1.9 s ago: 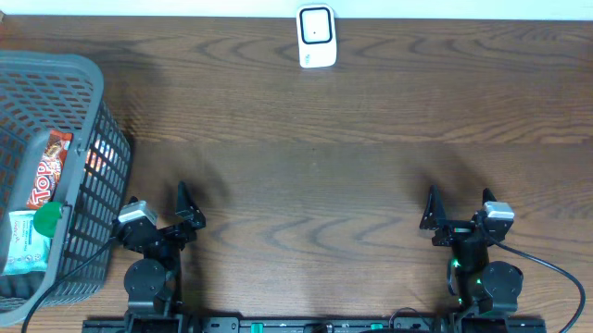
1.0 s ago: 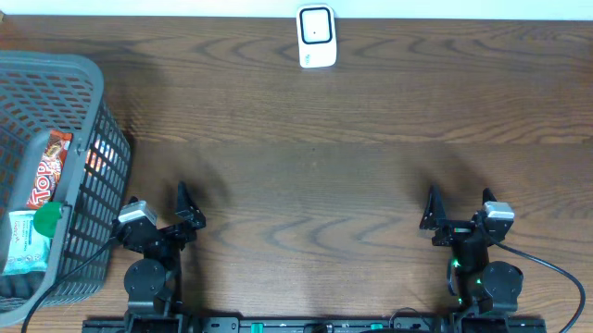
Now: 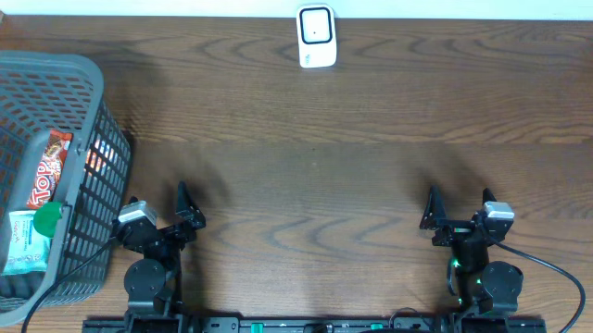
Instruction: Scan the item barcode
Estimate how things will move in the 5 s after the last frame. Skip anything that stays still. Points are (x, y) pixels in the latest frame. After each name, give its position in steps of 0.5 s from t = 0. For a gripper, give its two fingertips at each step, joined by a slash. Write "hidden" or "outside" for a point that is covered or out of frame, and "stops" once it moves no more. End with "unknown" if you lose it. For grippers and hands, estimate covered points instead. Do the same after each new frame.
robot's left gripper: (134, 199)/(178, 184) (134, 199)/(178, 184) (133, 198)/(177, 183) (162, 180)/(211, 182) (140, 127)/(197, 122) outside/(23, 122) (0, 224)/(21, 170) (21, 232)/(40, 183) (33, 237)/(53, 192) (38, 247)/(52, 203) (52, 250)/(67, 209)

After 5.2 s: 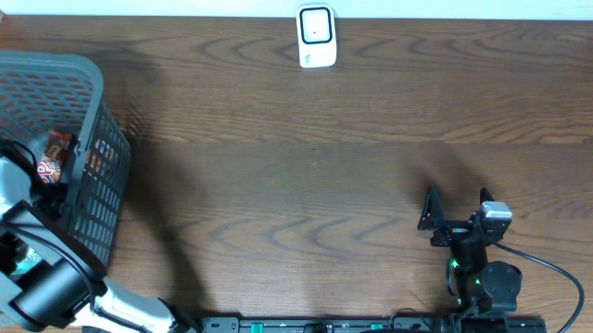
small jar with green lid: hidden hidden hidden hidden (302, 148) (329, 169) hidden hidden (306, 152) stops
robot's left gripper: (57, 252)/(72, 212) (62, 246)/(73, 218) (5, 167)/(11, 128) (178, 101)/(206, 78) (286, 140)/(319, 146) (324, 164)/(343, 185) (330, 169)/(342, 193) (294, 145)/(304, 184) (288, 128)/(294, 169) (270, 109)/(297, 154) (7, 155)/(73, 116)

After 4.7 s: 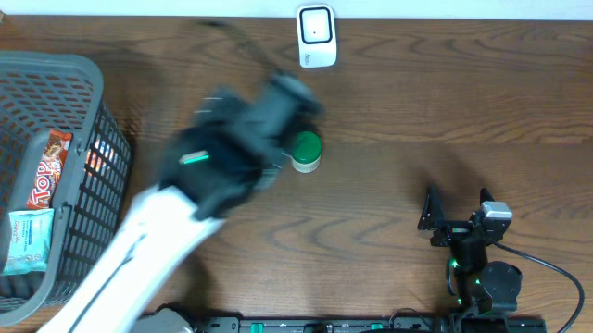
small orange and white packet: (98, 156) (98, 156) (98, 156) (98, 157) (98, 161) (98, 164) (70, 146) (63, 107) (277, 129) (344, 169) (372, 185)
robot's left gripper: (204, 99)/(257, 130) outside/(6, 133) (12, 171)/(42, 127) (65, 172)/(94, 137) (78, 177)/(106, 145) (87, 173)/(103, 154) (80, 169)/(82, 167) (50, 116)/(52, 114) (290, 137)/(292, 137) (371, 176)/(374, 176) (351, 183)/(368, 185)

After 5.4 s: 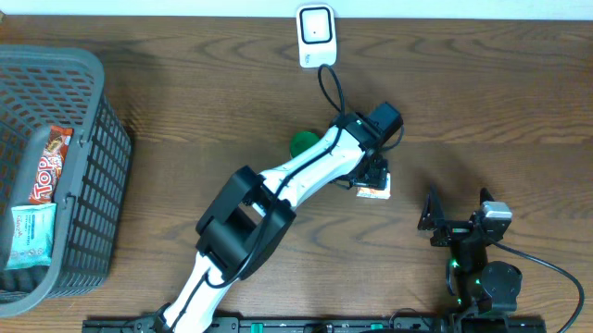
gray plastic basket: (57, 175) (57, 175) (57, 175) (57, 175) (57, 175) (57, 175) (57, 175) (53, 185) (50, 194) stops
light teal wipes pack: (31, 236) (31, 236) (31, 236) (31, 236) (31, 236) (31, 236) (30, 236) (23, 244) (16, 250) (53, 205) (84, 169)
red TOP candy bar: (51, 165) (51, 165) (51, 165) (51, 165) (51, 165) (51, 165) (53, 166) (48, 174) (43, 181) stops
robot's left gripper: (338, 176)/(375, 181) (224, 73)/(281, 68) outside (11, 211)/(31, 166) (22, 220)/(59, 195) (25, 217)/(62, 197) (14, 242)/(49, 218) (23, 265)/(33, 257) (21, 258)/(22, 257) (12, 178)/(13, 176) (20, 136)/(21, 134)

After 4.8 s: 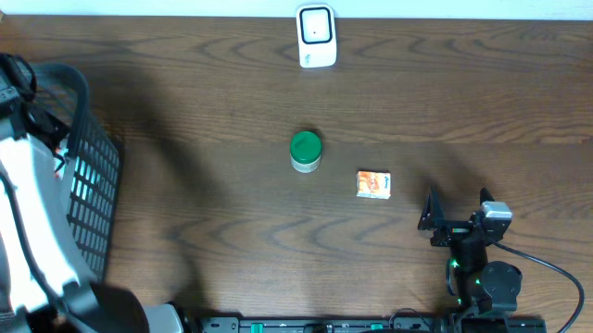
light teal wipes pack: (83, 170) (85, 168) (85, 168) (87, 176) (82, 179) (22, 163) hidden hidden (20, 244) stops
robot's left gripper: (30, 149)/(31, 148) outside/(26, 121) (19, 180)/(43, 143) (66, 196)/(89, 164) (86, 175)/(87, 174) outside (120, 116)/(129, 109) (13, 148)/(39, 102) outside outside/(11, 216) outside/(34, 207)

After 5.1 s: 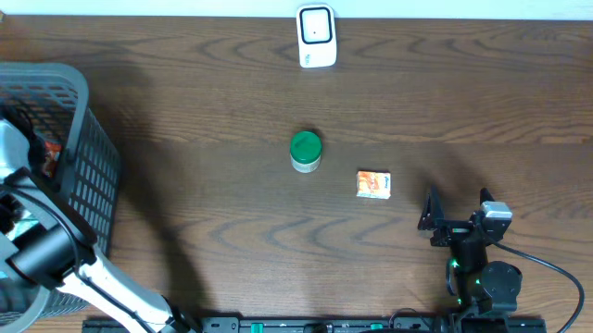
light teal wipes pack: (20, 244) (17, 249) (14, 273) (13, 272) (18, 219) hidden hidden (237, 195) stops
robot's left gripper: outside/(39, 210) (1, 243)/(42, 227) (10, 266)/(32, 255) (22, 271)/(25, 270) (18, 243)/(21, 241) outside (183, 124)/(187, 123) (236, 169)/(238, 169) (235, 192)/(260, 181) (178, 127)/(222, 103) outside/(10, 143)

